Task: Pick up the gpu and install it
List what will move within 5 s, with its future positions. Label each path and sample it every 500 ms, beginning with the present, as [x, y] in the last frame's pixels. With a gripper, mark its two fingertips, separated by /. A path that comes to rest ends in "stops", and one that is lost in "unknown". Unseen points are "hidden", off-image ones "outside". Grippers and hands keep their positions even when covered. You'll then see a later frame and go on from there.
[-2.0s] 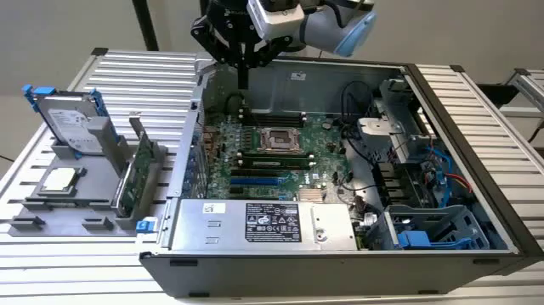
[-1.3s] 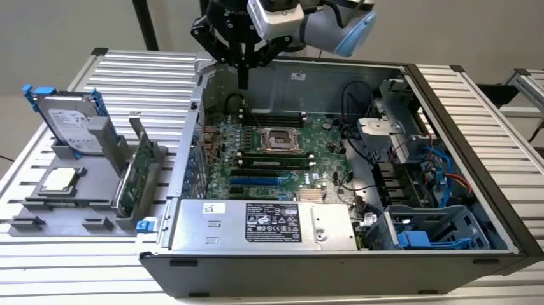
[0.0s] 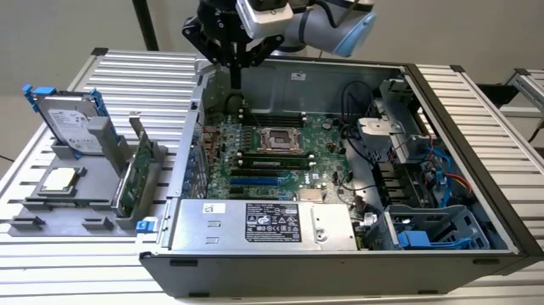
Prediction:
gripper: [239, 84]/[239, 84] [235, 84]/[235, 84] [231, 84]/[231, 84] [228, 84]/[228, 84] [225, 84]/[225, 84] [222, 84]/[222, 84] [219, 84]/[219, 84] [216, 84]/[216, 84] [213, 83]/[213, 83] [210, 83]/[210, 83] [207, 83]/[207, 83]

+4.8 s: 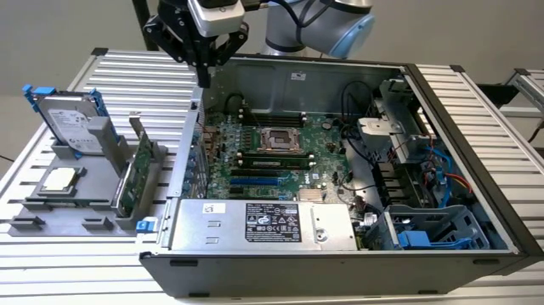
gripper: [208, 83]/[208, 83] [205, 83]/[205, 83] [202, 83]/[202, 83] [199, 83]/[199, 83] [195, 83]/[195, 83] [190, 83]/[190, 83] [185, 83]/[185, 83] [180, 83]/[180, 83] [175, 82]/[175, 82] [170, 82]/[170, 82] [165, 82]/[165, 82]

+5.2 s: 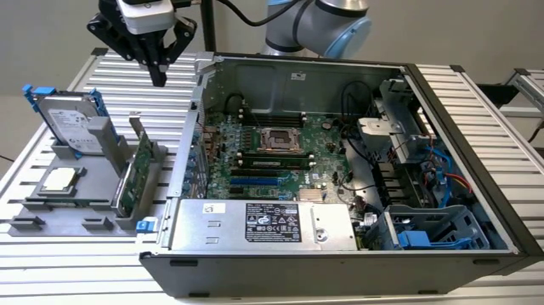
gripper: [163, 82]/[163, 82] [158, 82]/[158, 82] [154, 82]/[154, 82] [150, 82]/[150, 82] [145, 82]/[145, 82] [140, 81]/[140, 81] [135, 81]/[135, 81] [131, 81]/[131, 81] [126, 81]/[126, 81] [121, 81]/[121, 81] [116, 81]/[116, 81]

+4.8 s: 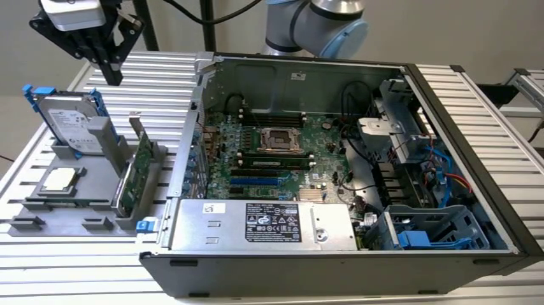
gripper: [118, 81]/[118, 81] [113, 81]/[113, 81] [111, 82]/[111, 82] [109, 85]/[109, 85] [108, 87]/[108, 87] [106, 90]/[106, 90] [104, 93]/[104, 93] [102, 96]/[102, 96] [100, 99]/[100, 99] [98, 103]/[98, 103] [95, 106]/[95, 106]

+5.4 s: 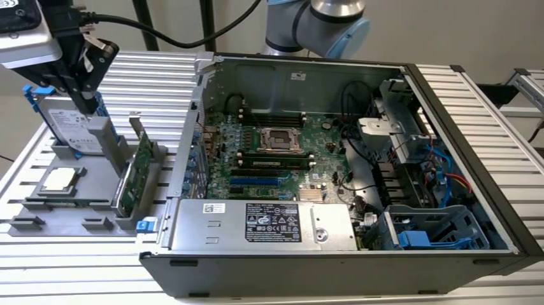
gripper: [93, 108]/[93, 108] [91, 111]/[91, 111] [90, 112]/[90, 112] [89, 114]/[89, 114] [89, 114]/[89, 114] [89, 114]/[89, 114] [96, 113]/[80, 111] [119, 109]/[50, 103] stops

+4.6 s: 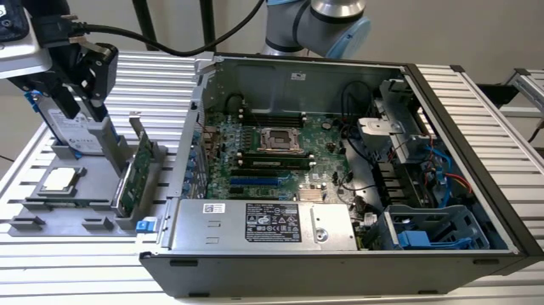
gripper: [120, 110]/[51, 104] [121, 112]/[53, 106] [123, 114]/[56, 108] [125, 115]/[58, 110] [127, 117]/[60, 111] [128, 119]/[61, 113] [128, 120]/[62, 115] stops

